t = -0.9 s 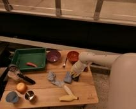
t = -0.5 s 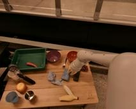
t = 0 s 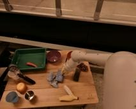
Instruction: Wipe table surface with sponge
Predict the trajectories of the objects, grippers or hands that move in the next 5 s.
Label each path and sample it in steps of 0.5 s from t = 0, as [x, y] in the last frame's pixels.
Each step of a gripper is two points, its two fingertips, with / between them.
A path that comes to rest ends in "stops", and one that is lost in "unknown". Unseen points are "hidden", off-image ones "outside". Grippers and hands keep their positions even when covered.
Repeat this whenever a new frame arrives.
blue sponge: [60, 76] [64, 81] [66, 77] [63, 75] [63, 79] [67, 77] [64, 77] [59, 78] [66, 77] [63, 74] [58, 77]
blue-gray cloth: [52, 80] [52, 82] [53, 83] [53, 83] [53, 83] [53, 83] [52, 83] [50, 84] stops
robot's right gripper: [64, 73]/[65, 73] [68, 78]/[69, 79] [73, 75]/[74, 75] [66, 72]/[67, 72] [65, 76]/[66, 76] [72, 75]/[72, 75] [67, 71]/[67, 71] [63, 75]/[64, 76] [70, 75]/[71, 76] [67, 71]/[68, 71] [62, 75]/[63, 75]

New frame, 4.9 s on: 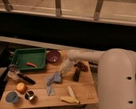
blue sponge: [58, 77] [61, 76] [63, 74] [65, 75] [66, 75] [67, 76] [61, 74] [58, 76] [64, 77] [62, 75] [57, 75]
blue-gray cloth: [50, 84] [50, 85] [49, 86] [49, 86] [49, 86] [49, 86] [48, 87] [48, 88] [48, 87] [48, 87] [47, 88]
robot's right gripper: [62, 74]/[63, 74] [67, 77]/[68, 77] [69, 72]/[70, 73] [62, 71]/[63, 72] [67, 75]/[67, 75] [72, 74]/[73, 74] [64, 71]/[65, 71] [62, 72]/[62, 72] [69, 76]/[70, 76] [68, 72]/[69, 73] [60, 72]/[61, 72]

